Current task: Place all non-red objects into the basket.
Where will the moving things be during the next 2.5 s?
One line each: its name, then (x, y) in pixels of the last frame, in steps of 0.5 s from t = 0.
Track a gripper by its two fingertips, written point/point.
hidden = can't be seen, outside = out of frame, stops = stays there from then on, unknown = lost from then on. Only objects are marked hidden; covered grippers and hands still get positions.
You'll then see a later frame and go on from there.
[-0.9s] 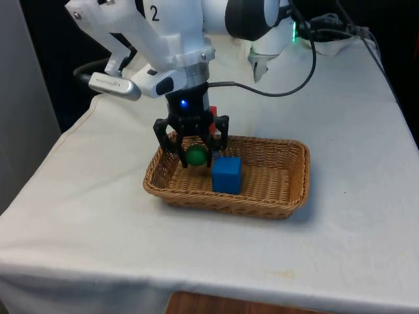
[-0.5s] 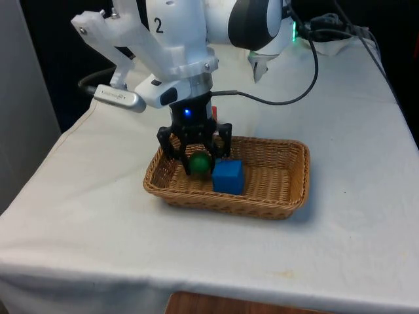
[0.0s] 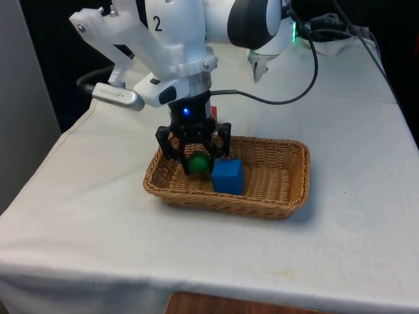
green ball: (198, 163) (198, 160) (207, 176) (201, 188) stops
black gripper: (187, 174)/(211, 173) (187, 172)/(211, 171) (177, 167)/(223, 165) (179, 155)/(228, 152) (190, 127)/(240, 123) (200, 100)/(251, 94)

